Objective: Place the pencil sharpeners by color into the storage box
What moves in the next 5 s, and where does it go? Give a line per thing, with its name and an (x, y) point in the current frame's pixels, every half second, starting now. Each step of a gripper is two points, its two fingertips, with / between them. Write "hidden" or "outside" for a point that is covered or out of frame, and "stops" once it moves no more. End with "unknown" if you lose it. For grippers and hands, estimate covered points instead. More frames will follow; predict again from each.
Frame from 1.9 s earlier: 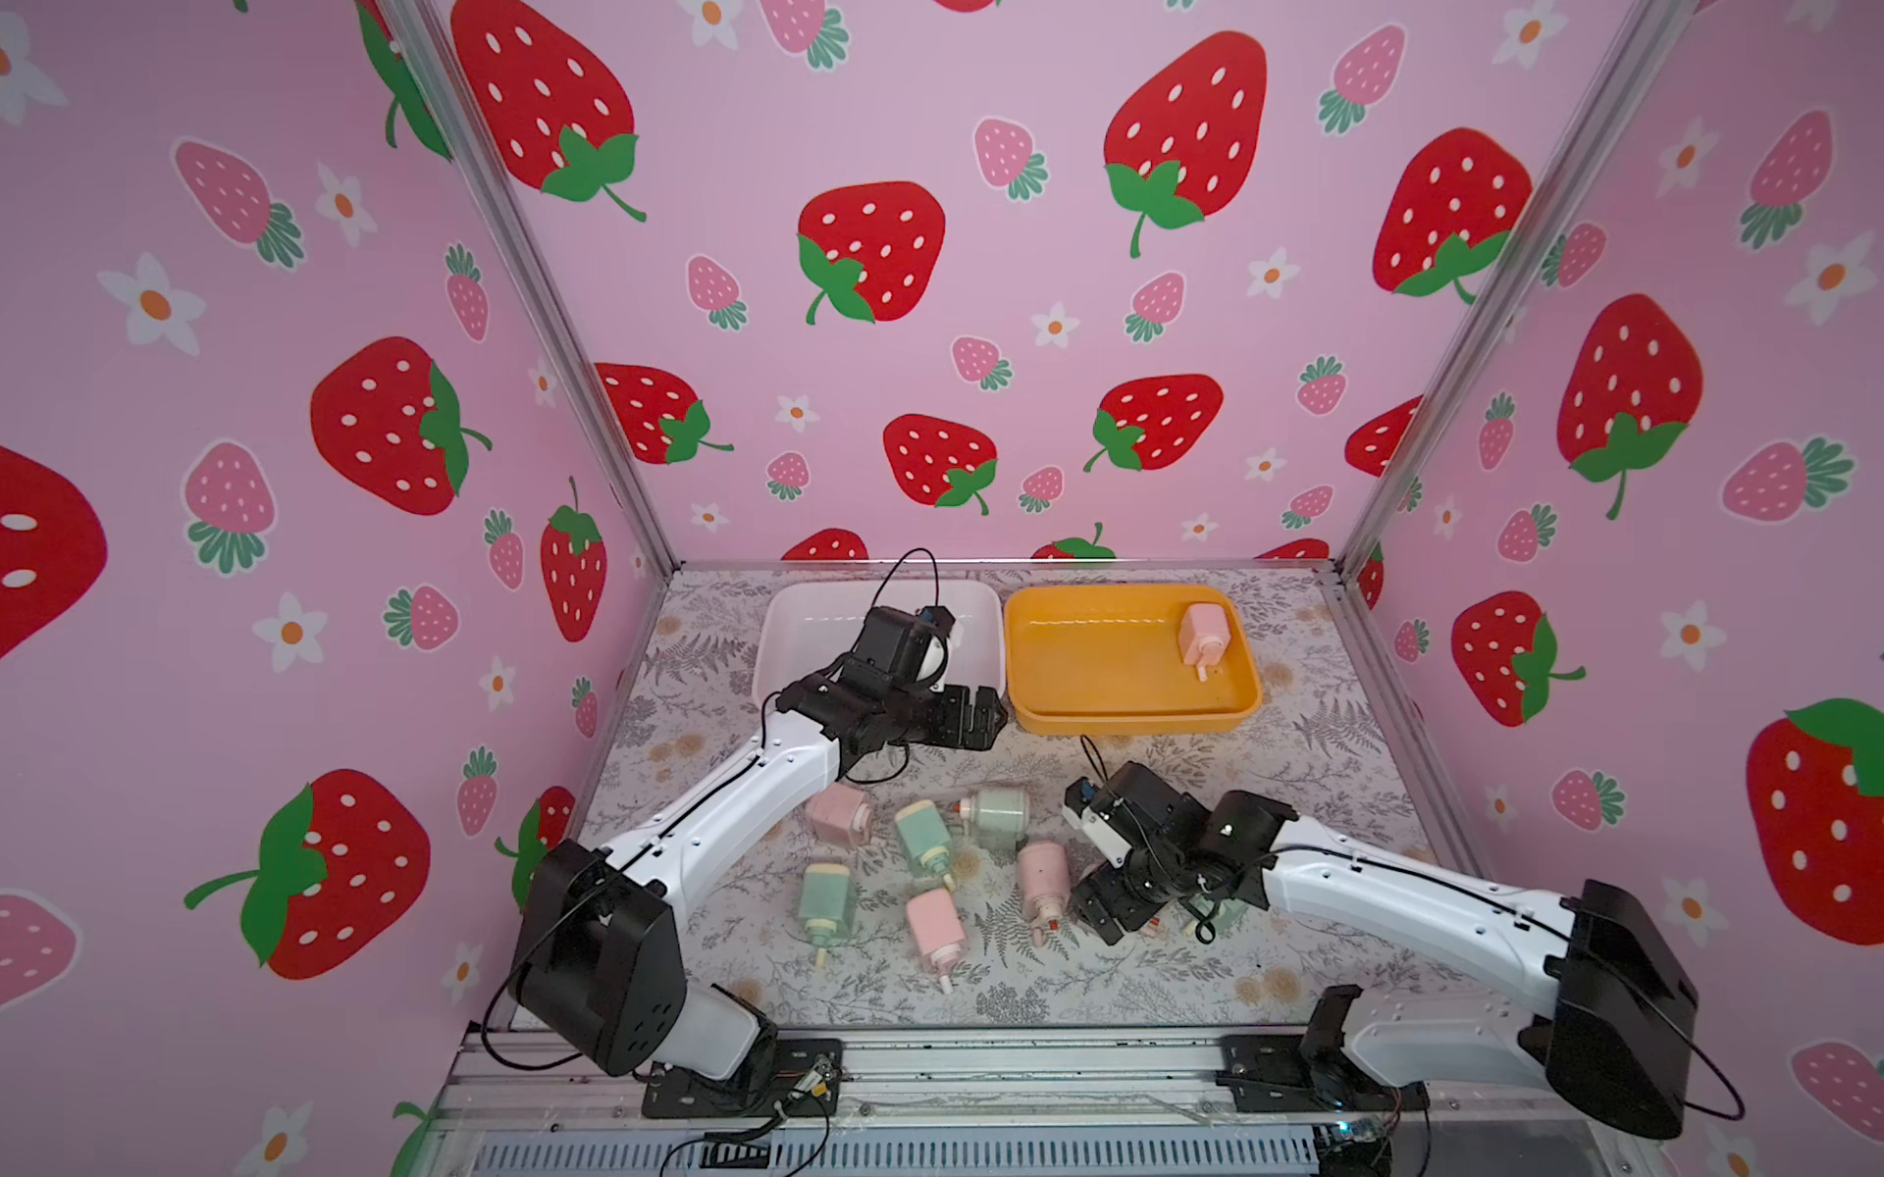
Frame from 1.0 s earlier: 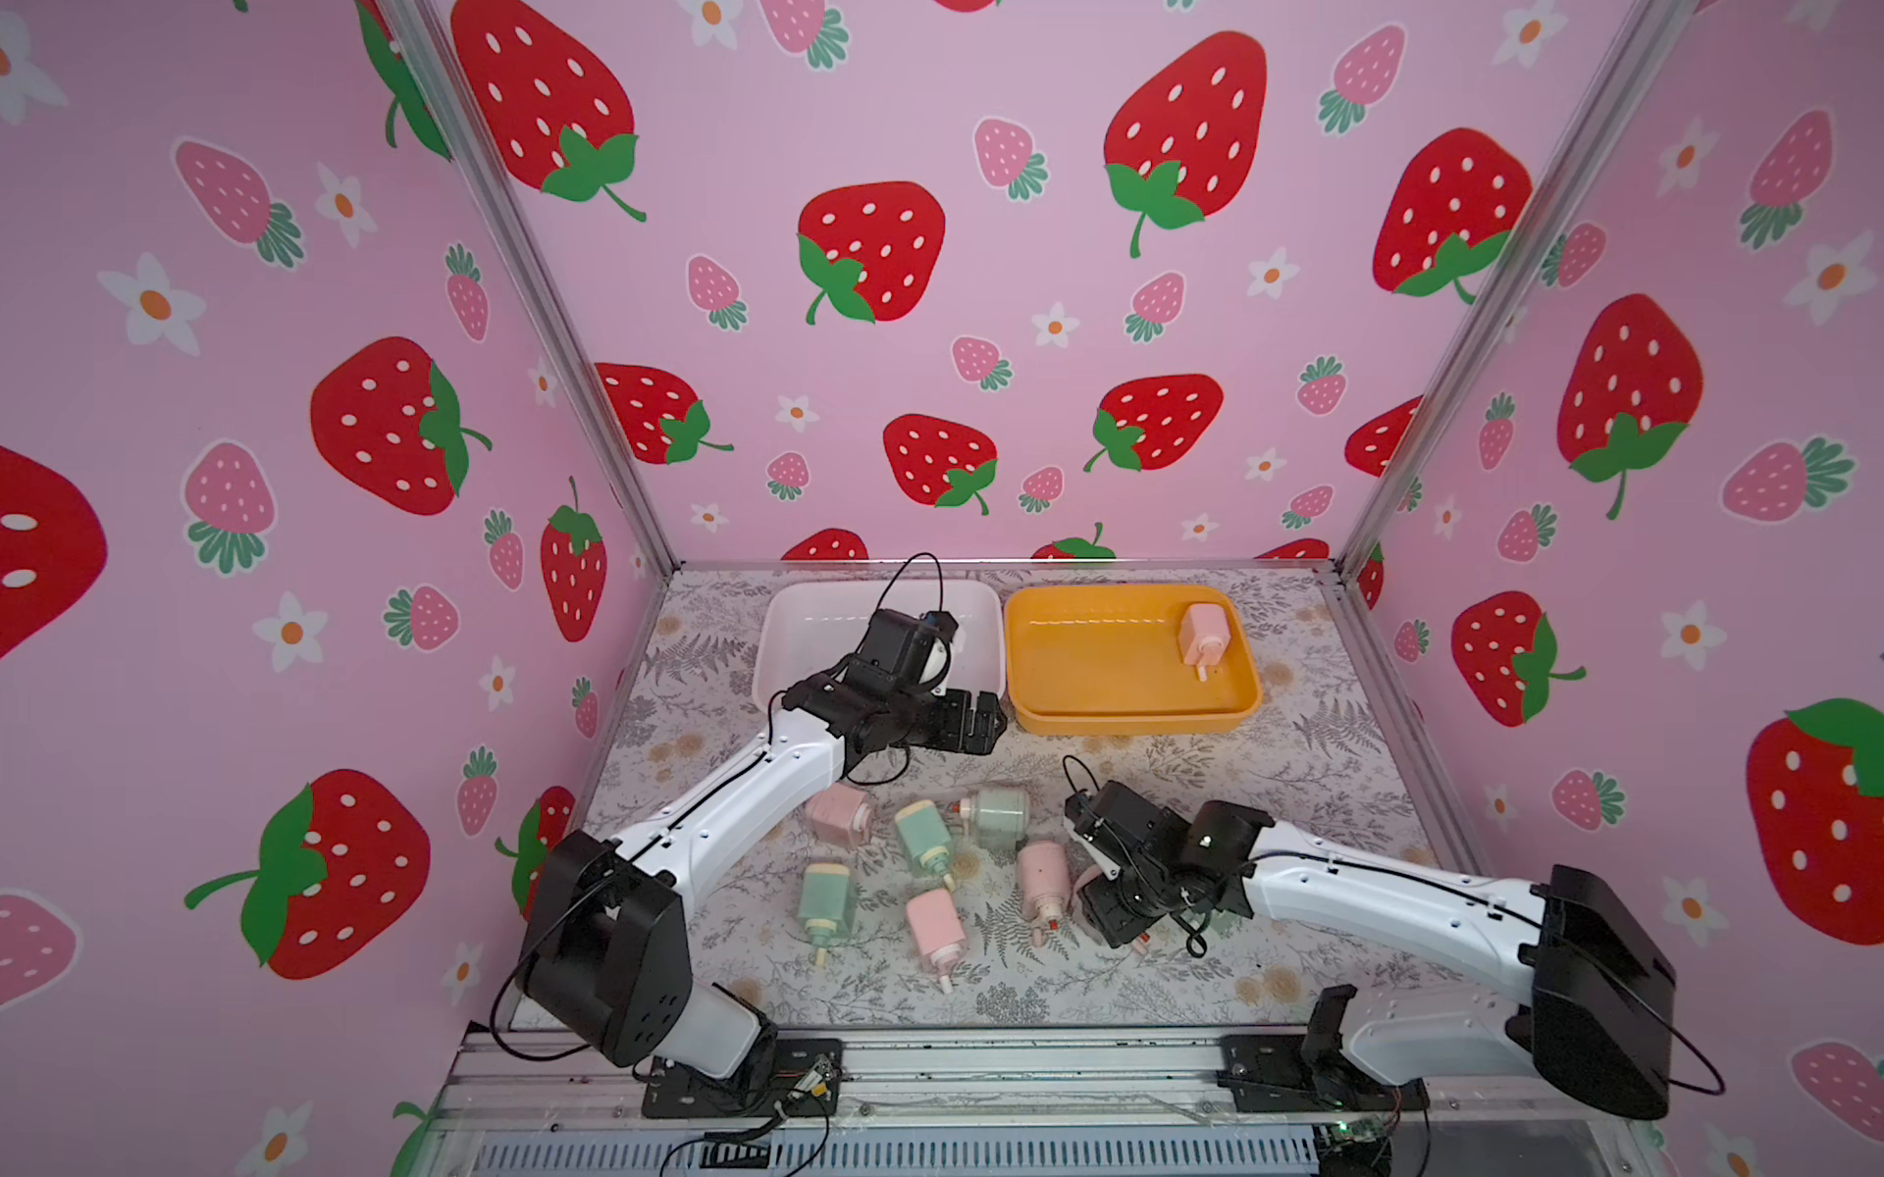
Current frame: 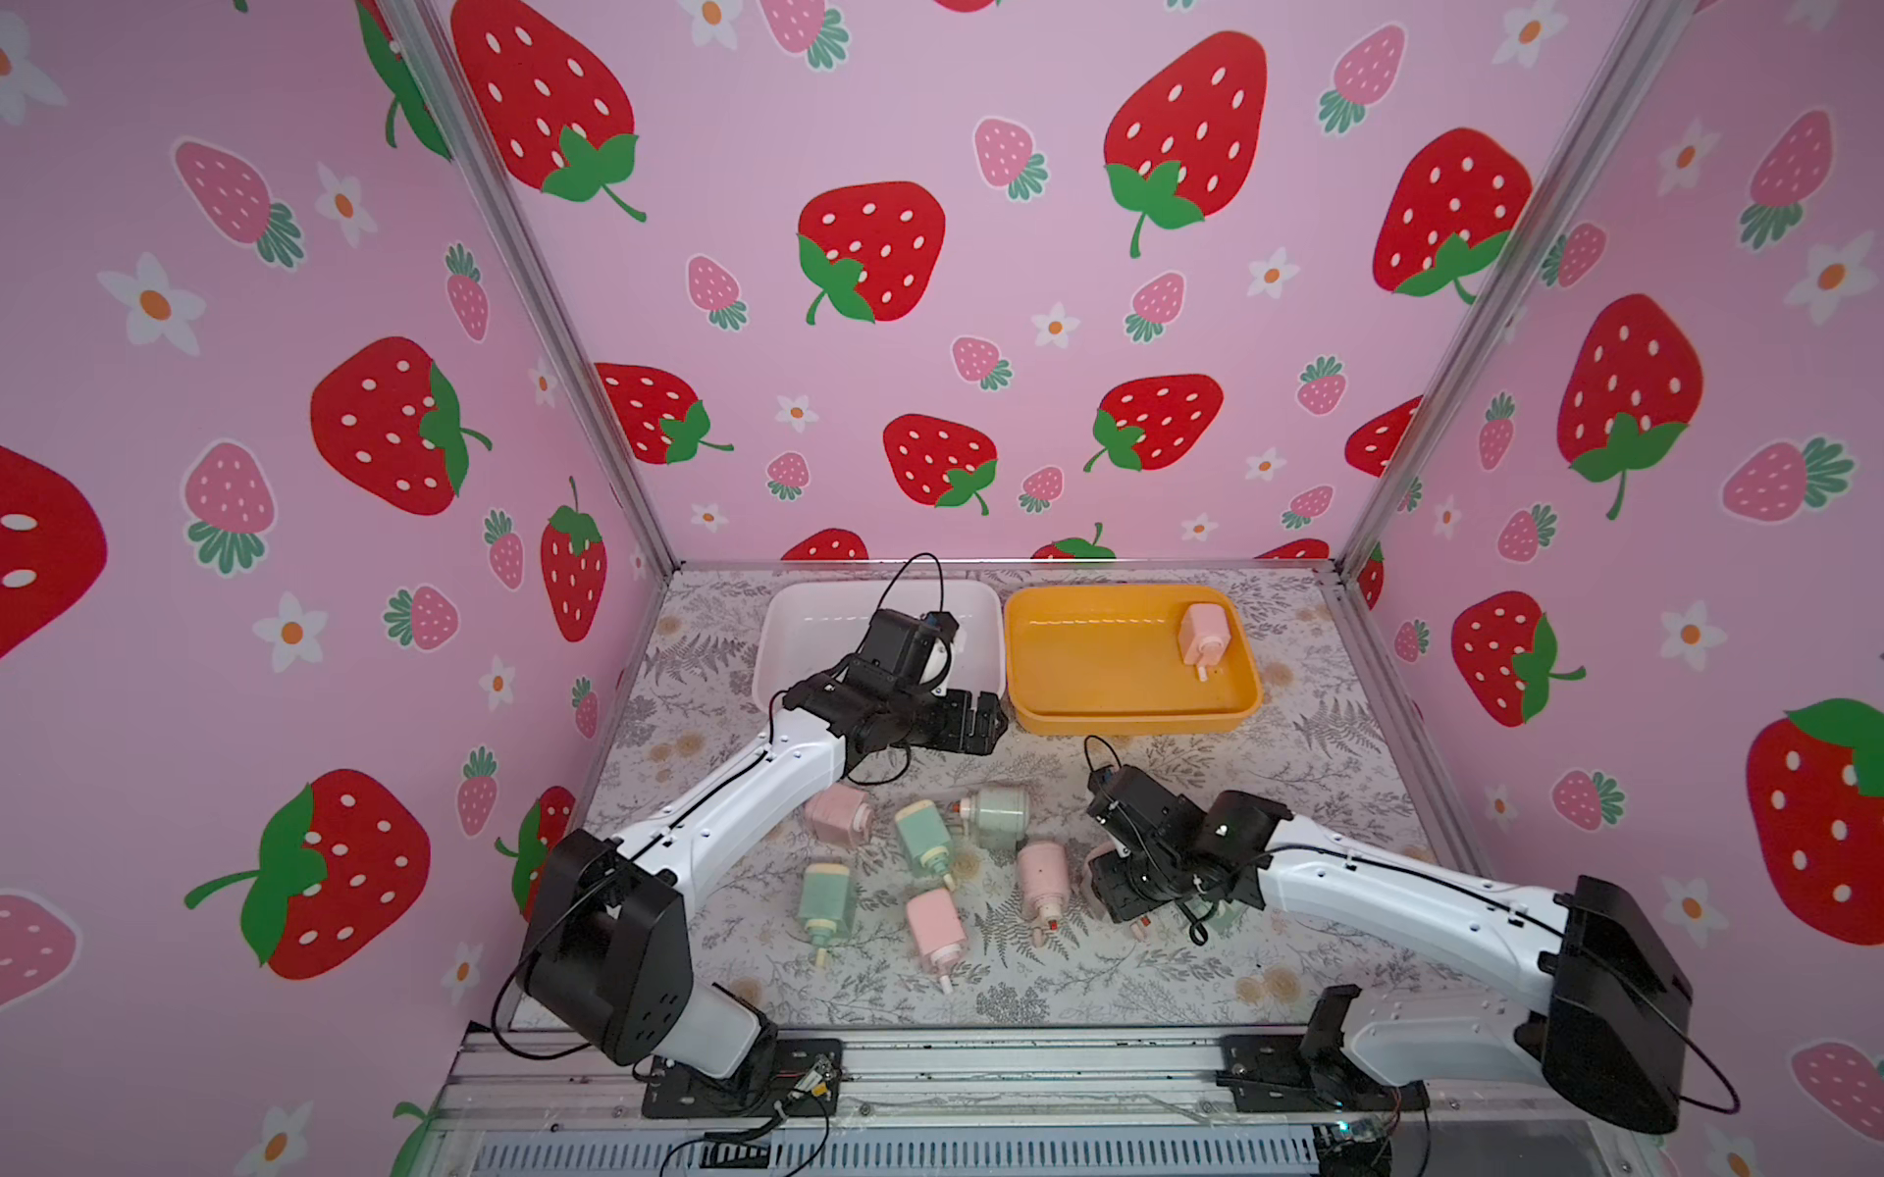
pink round pencil sharpener: (1122, 886) (1120, 810) (1122, 737) (1136, 677) (1145, 644) (1139, 633) (1148, 627) (1153, 629) stops
robot's left gripper: (941, 718)/(1006, 724) (947, 723)/(1012, 728) (954, 719)/(1019, 720) (964, 679)/(1028, 678) (961, 657)/(1024, 654) (965, 646)/(1027, 641) (957, 652)/(1018, 646) stops
robot's right gripper: (1100, 889)/(1137, 872) (1090, 825)/(1129, 816) (1103, 739)/(1140, 738) (1123, 670)/(1160, 669) (1122, 632)/(1160, 630) (1120, 623)/(1157, 617) (1129, 612)/(1164, 607) (1134, 607)/(1170, 603) (1135, 626)/(1169, 622) stops

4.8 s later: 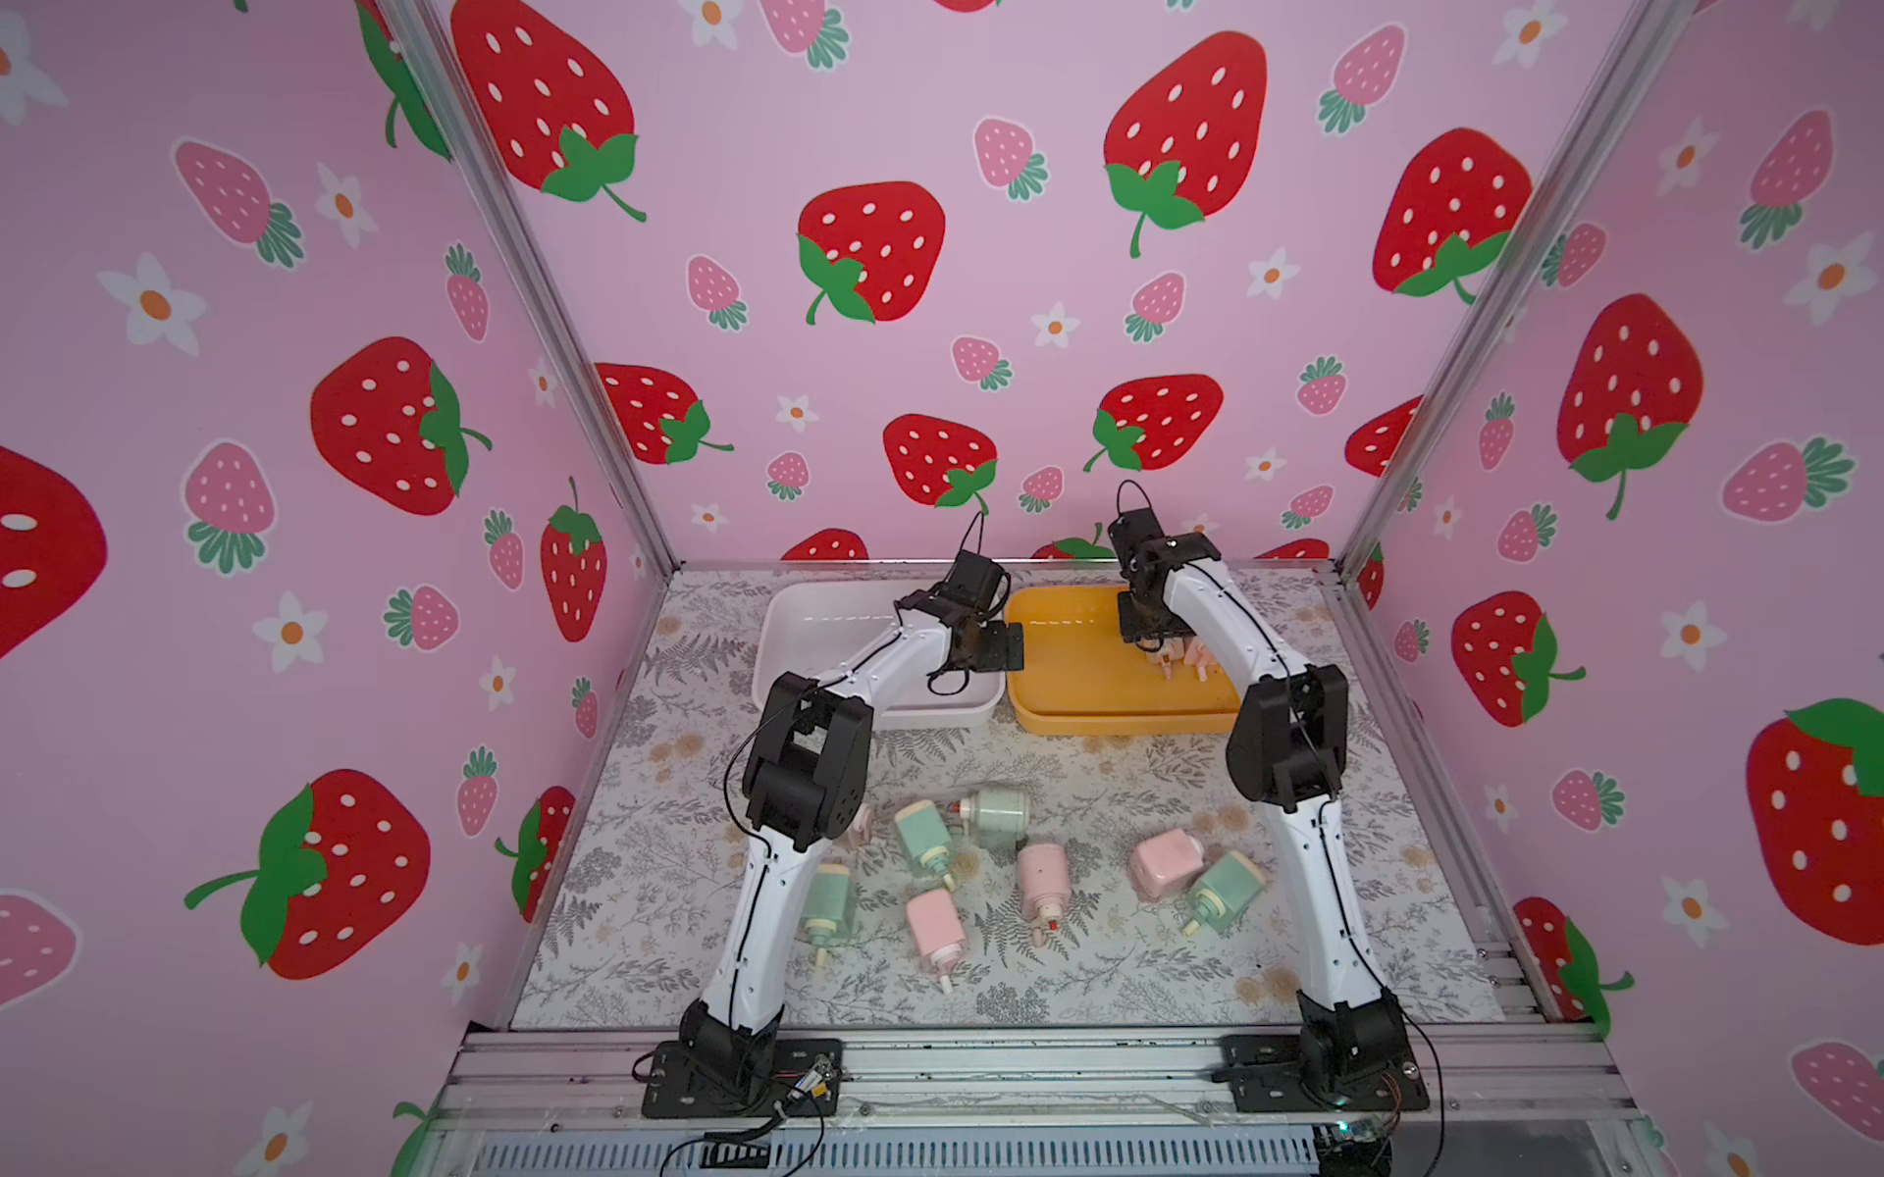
robot's left gripper: (955, 659)/(1015, 653) (955, 659)/(1015, 653) (955, 659)/(1015, 654) (955, 660)/(1015, 654) (955, 660)/(1015, 654) (955, 660)/(1015, 654) (955, 660)/(1015, 654) (963, 658)/(1022, 650) (968, 656)/(1030, 651) (972, 711)/(1035, 726) (1004, 772)/(1057, 816)
robot's right gripper: (1142, 630)/(1177, 626) (1143, 630)/(1178, 626) (1141, 627)/(1184, 622) (1142, 613)/(1204, 601) (1141, 623)/(1200, 603) (1145, 627)/(1203, 605) (1147, 628)/(1204, 603) (1136, 639)/(1193, 614) (1130, 625)/(1192, 599) (1115, 683)/(1173, 643) (1153, 816)/(1187, 752)

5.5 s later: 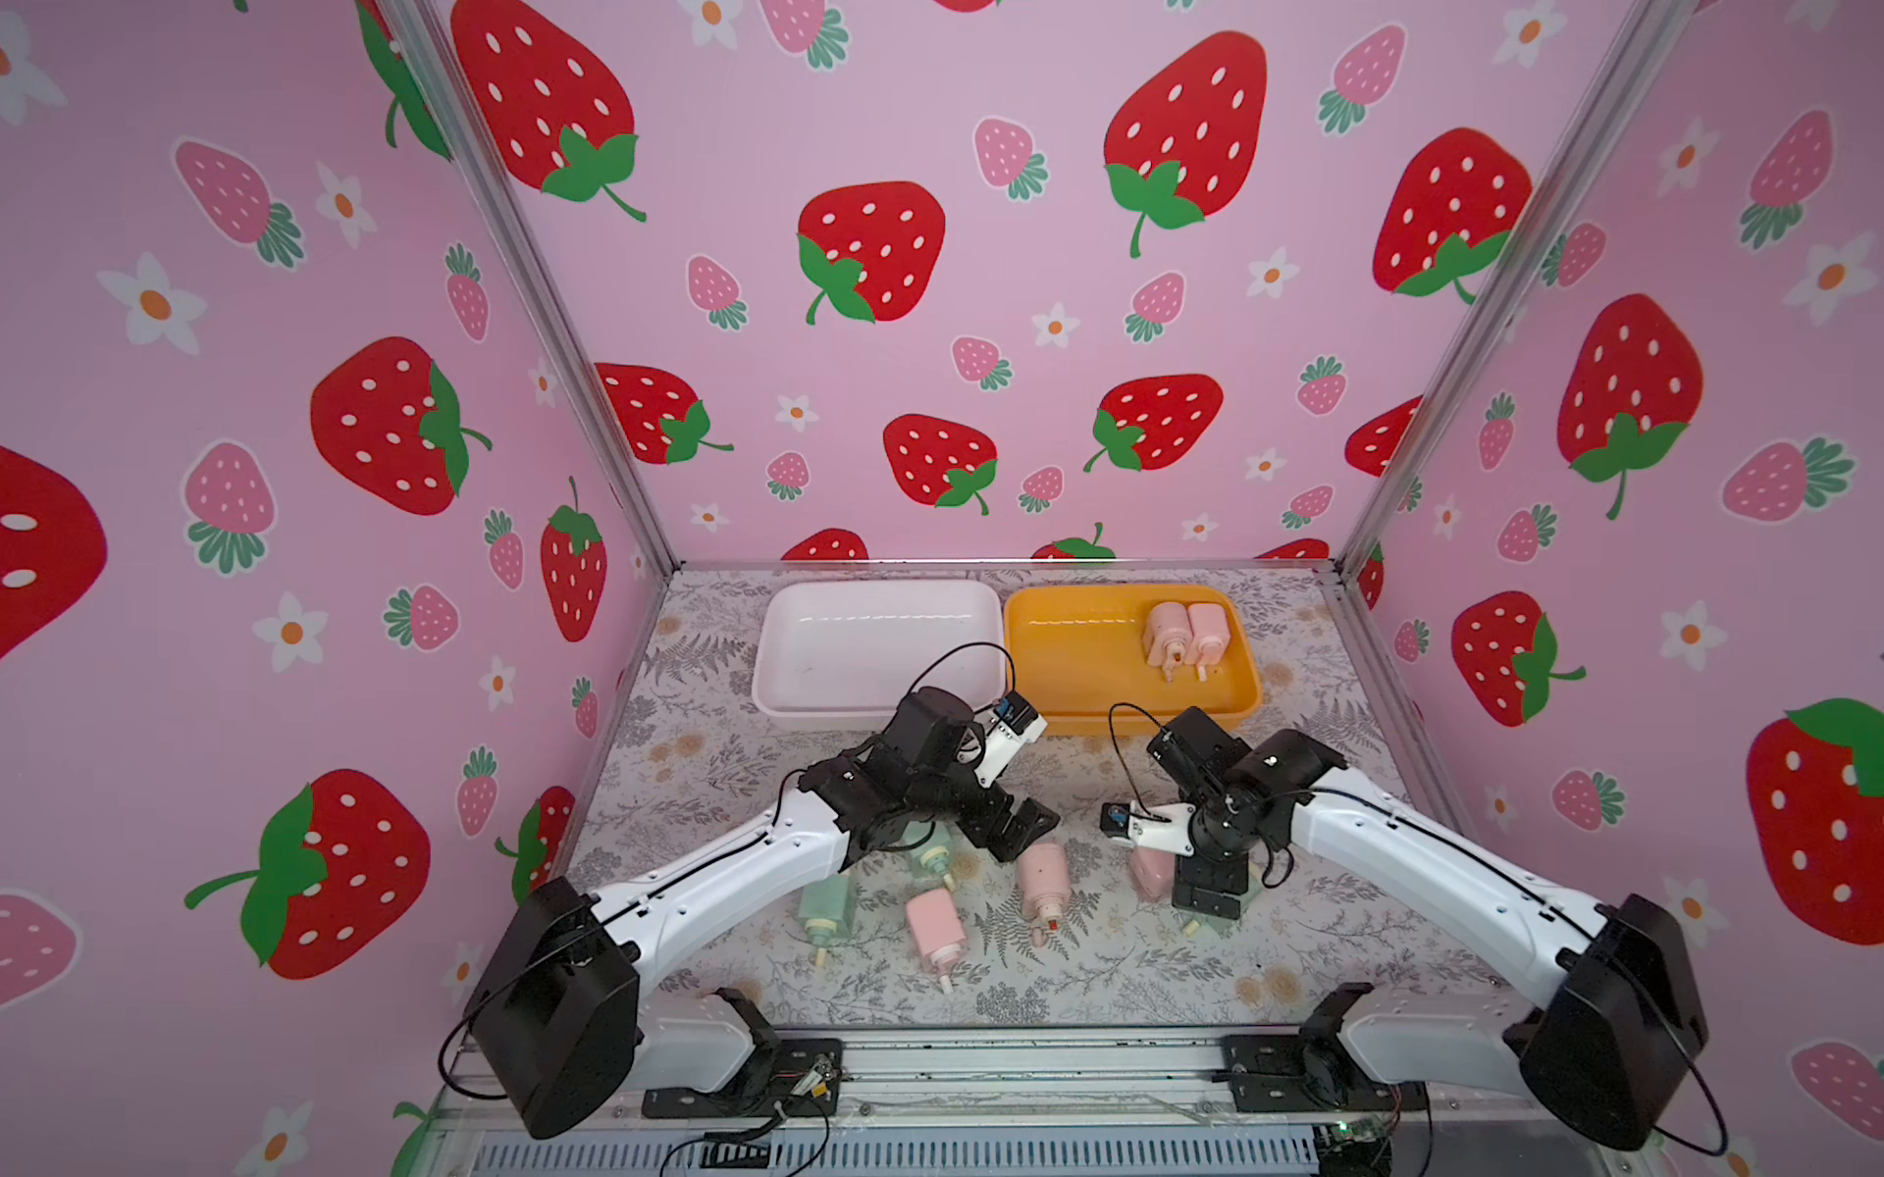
pink boxy pencil sharpener: (1166, 862) (1166, 862) (1166, 856) (1172, 850) (1177, 845) (1176, 846) (1173, 845) (1169, 847) (1170, 843) (1162, 819) (1114, 727)
robot's left gripper: (1007, 771)/(1056, 821) (1002, 769)/(1051, 821) (997, 767)/(1047, 819) (997, 768)/(1047, 820) (998, 770)/(1047, 822) (998, 775)/(1047, 826) (995, 774)/(1046, 824) (995, 776)/(1045, 825) (995, 776)/(1045, 826) (995, 773)/(1046, 820) (979, 713)/(1046, 737)
robot's right gripper: (1190, 903)/(1192, 823) (1166, 893)/(1164, 818) (1147, 870)/(1153, 811) (1142, 858)/(1165, 801) (1138, 839)/(1180, 798) (1128, 838)/(1185, 817) (1129, 836)/(1179, 823) (1133, 837)/(1181, 823) (1138, 841)/(1181, 829) (1136, 820)/(1175, 809) (1099, 723)/(1138, 718)

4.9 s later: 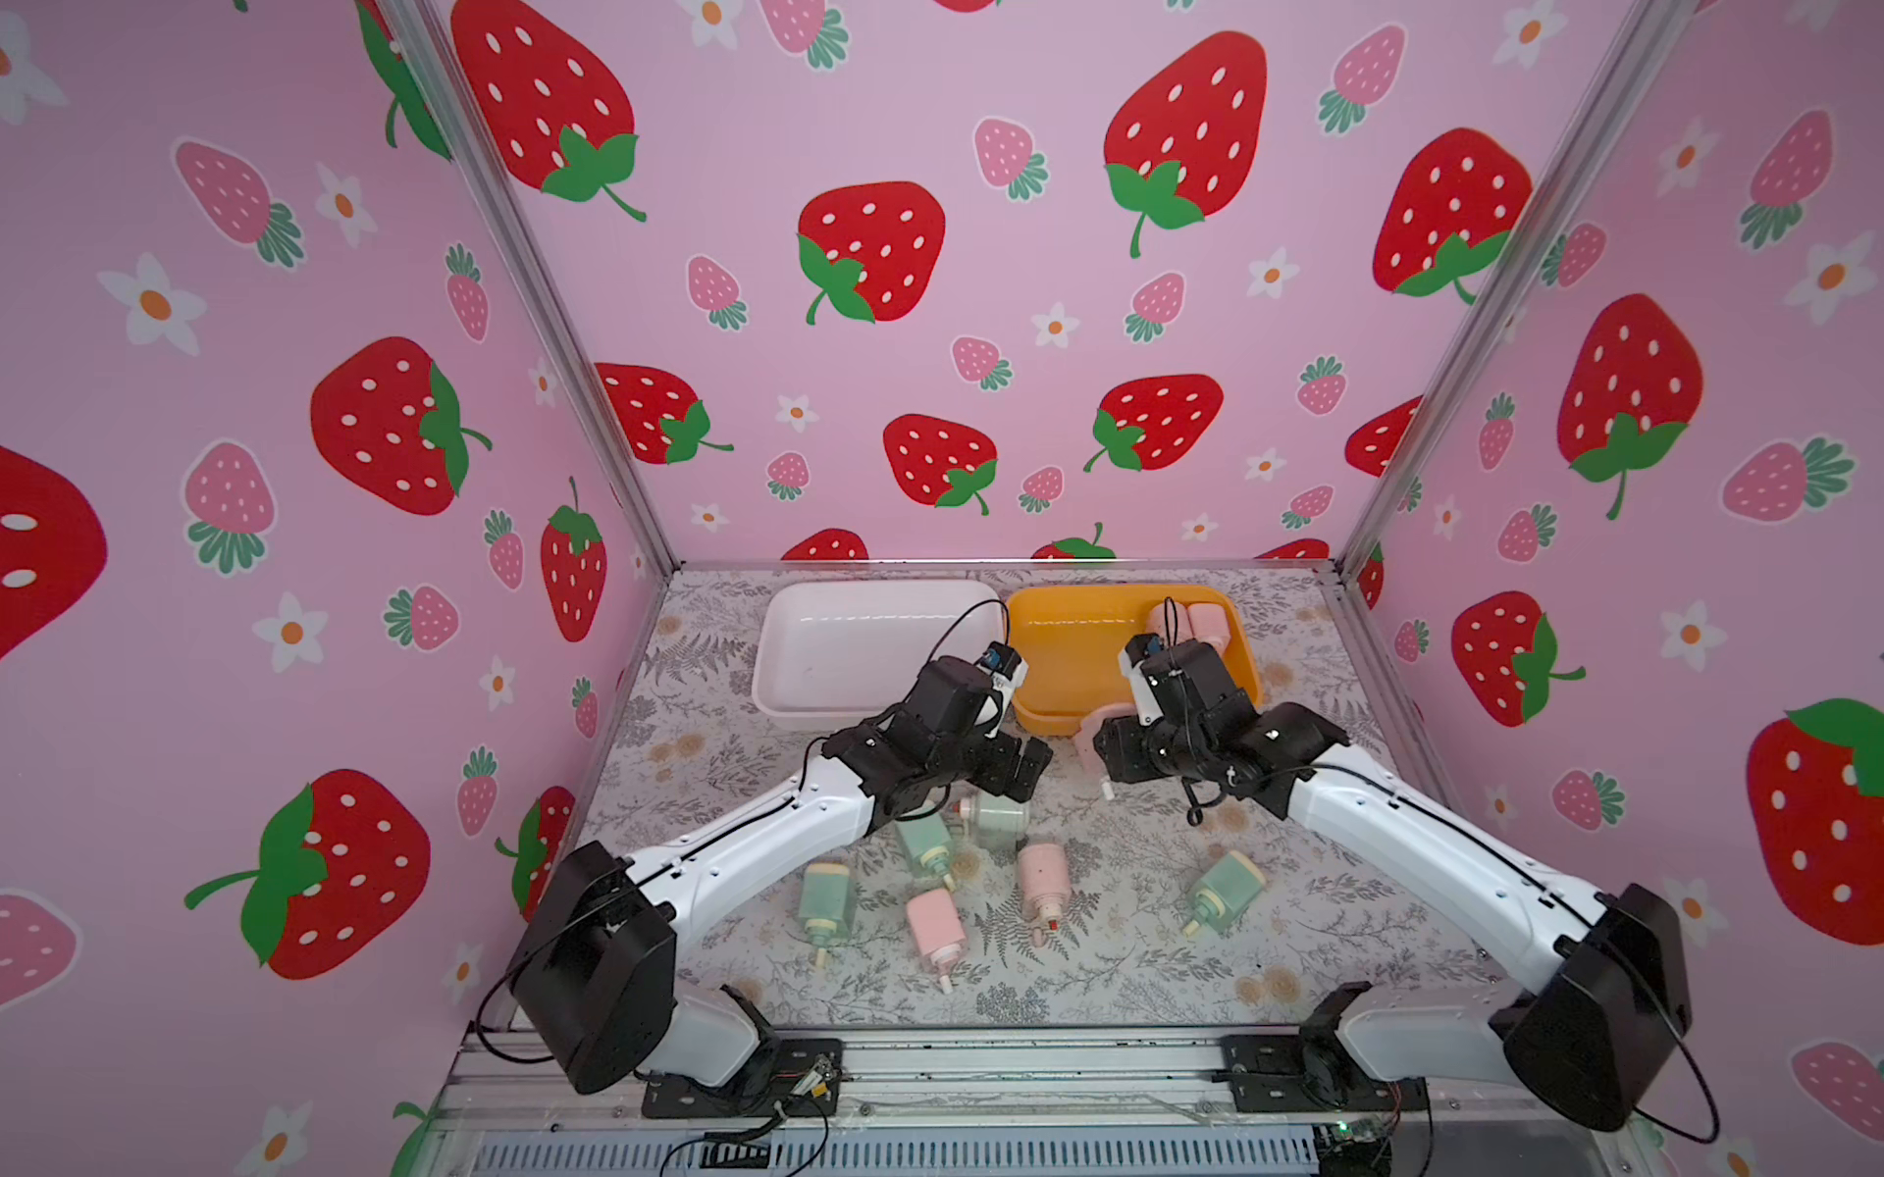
pink boxy pencil sharpener: (1113, 742) (1122, 668) (1115, 645) (1113, 630) (1119, 633) stops
robot's left gripper: (984, 727)/(1048, 757) (969, 680)/(1037, 689) (948, 654)/(1012, 653) (955, 643)/(1016, 637) stops
robot's right gripper: (1099, 743)/(1138, 736) (1108, 665)/(1146, 663) (1093, 631)/(1130, 627) (1094, 614)/(1132, 609) (1103, 624)/(1139, 619) (1102, 626)/(1138, 623) (1107, 628)/(1142, 625) (1108, 629)/(1143, 626) (1109, 628)/(1145, 625) (1109, 629)/(1151, 622) (1096, 626)/(1155, 604)

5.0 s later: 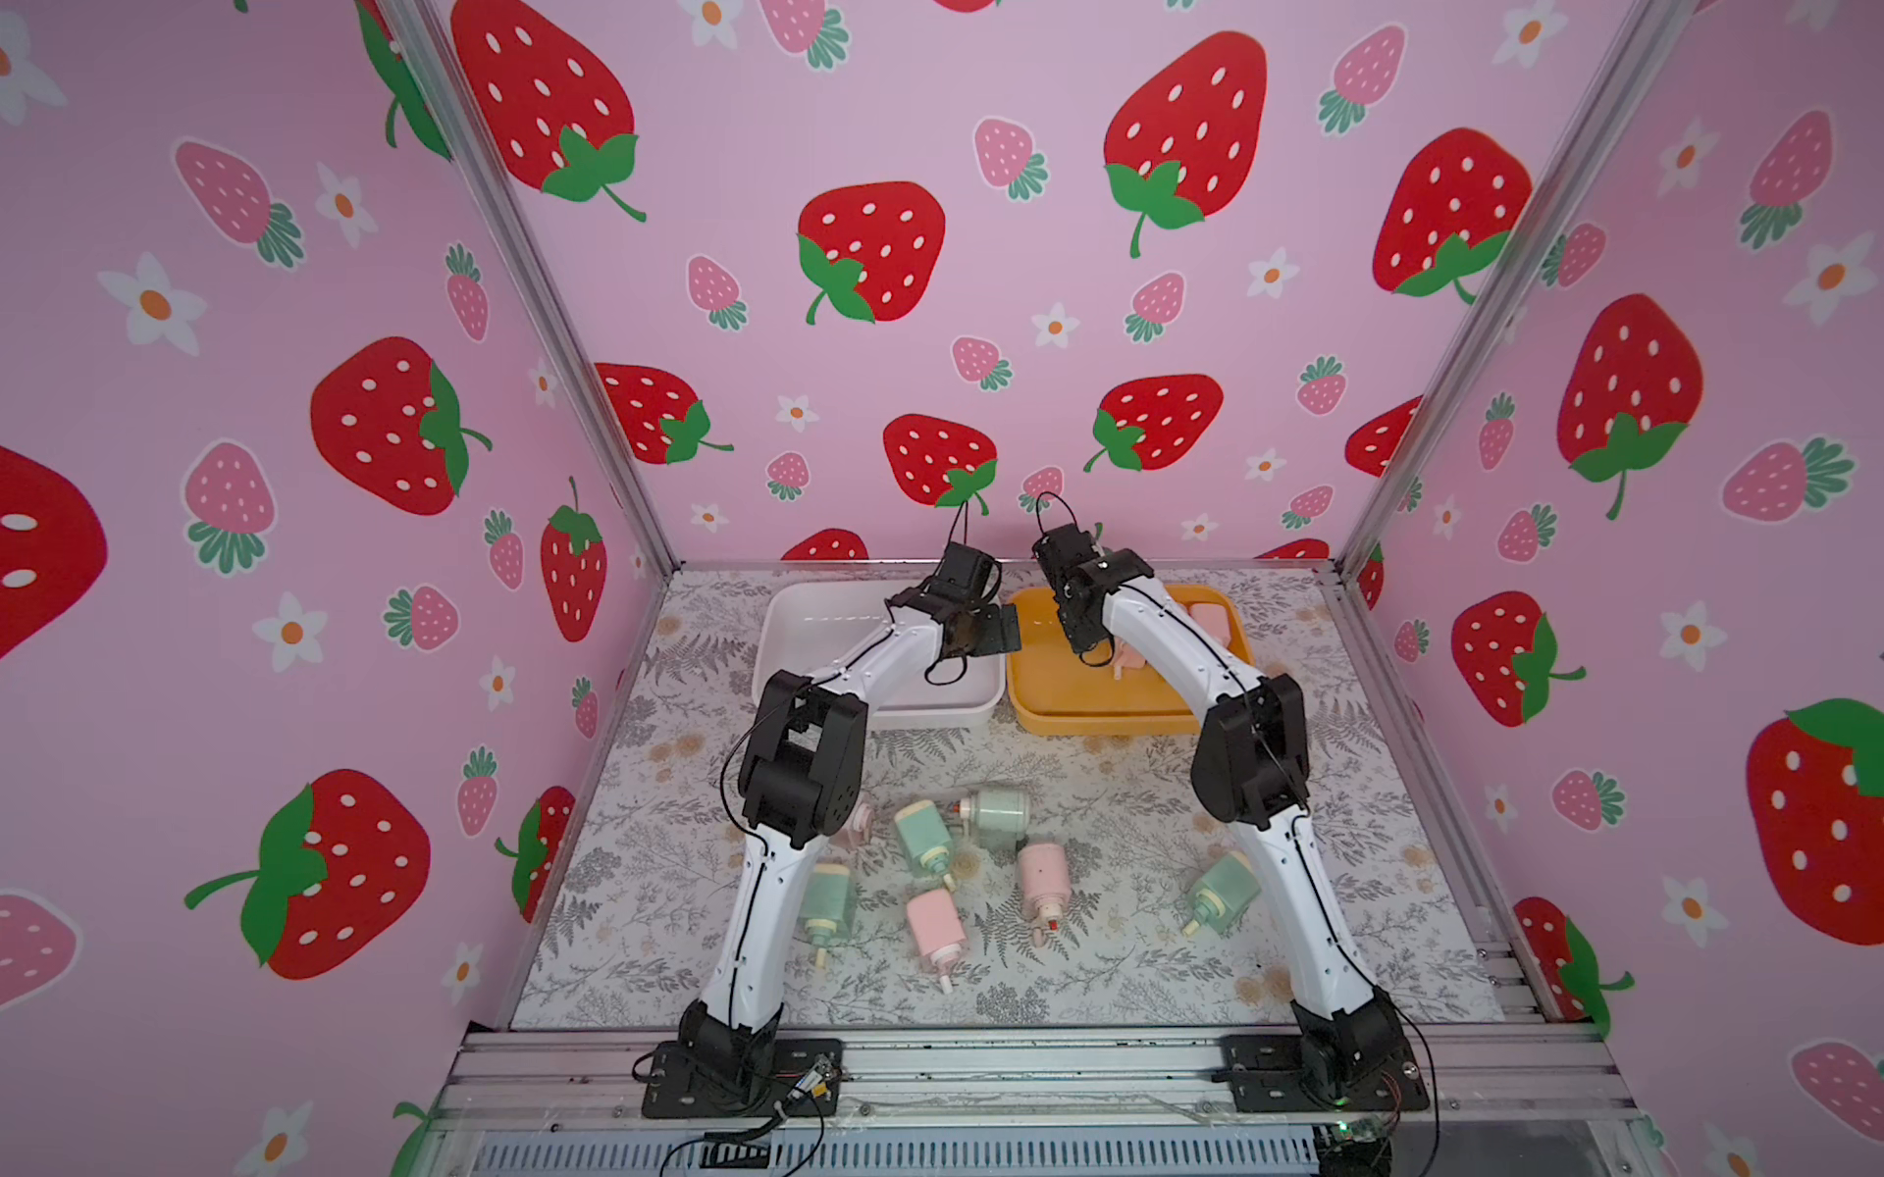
robot's left gripper: (954, 642)/(1013, 632) (954, 643)/(1012, 631) (955, 648)/(1013, 635) (955, 648)/(1013, 635) (959, 649)/(1016, 637) (959, 635)/(1019, 624) (940, 684)/(1004, 675) (926, 730)/(991, 727) (916, 758)/(983, 757) stops
robot's right gripper: (1097, 625)/(1155, 603) (1109, 635)/(1164, 608) (1115, 641)/(1168, 613) (1115, 640)/(1169, 614) (1111, 640)/(1169, 618) (1104, 627)/(1169, 613) (1071, 672)/(1139, 672) (1037, 783)/(1106, 778) (1015, 856)/(1084, 834) (1010, 867)/(1079, 845) (1021, 879)/(1087, 857)

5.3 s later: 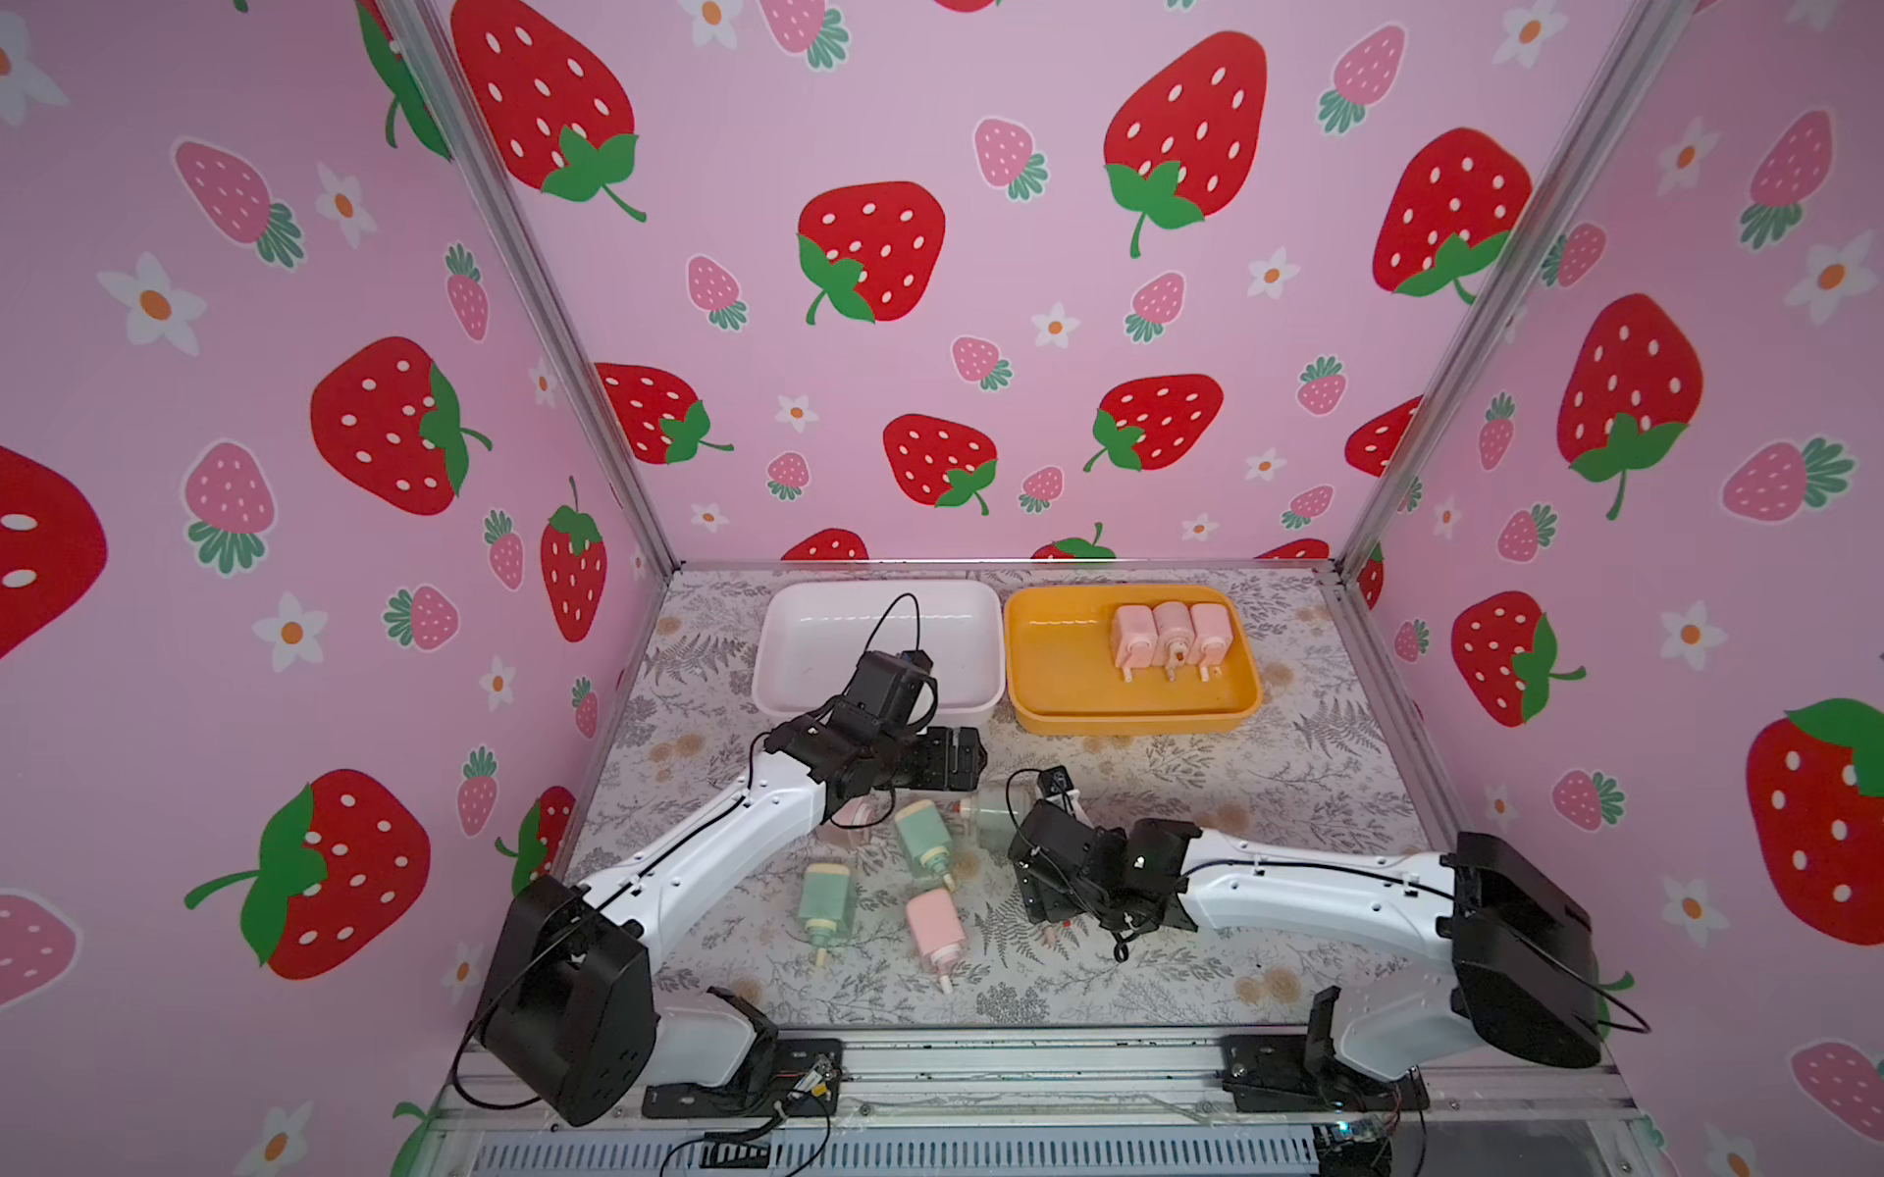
pink round pencil sharpener: (1045, 883) (1048, 886) hidden hidden hidden hidden hidden hidden (1095, 653) (1089, 641) (1083, 636)
robot's left gripper: (918, 759)/(984, 760) (917, 759)/(984, 759) (910, 758)/(978, 757) (909, 758)/(977, 757) (910, 758)/(977, 757) (916, 758)/(983, 755) (930, 738)/(997, 734) (948, 699)/(1013, 696) (952, 670)/(1014, 663) (956, 668)/(1015, 656) (963, 661)/(1021, 649)
robot's right gripper: (1029, 878)/(1091, 857) (1019, 873)/(1079, 851) (1020, 877)/(1076, 857) (1027, 880)/(1067, 864) (1032, 880)/(1072, 863) (1054, 834)/(1096, 820) (1065, 751)/(1106, 746) (1078, 676)/(1119, 676) (1077, 638)/(1118, 640) (1074, 628)/(1113, 629) (1073, 624)/(1111, 624)

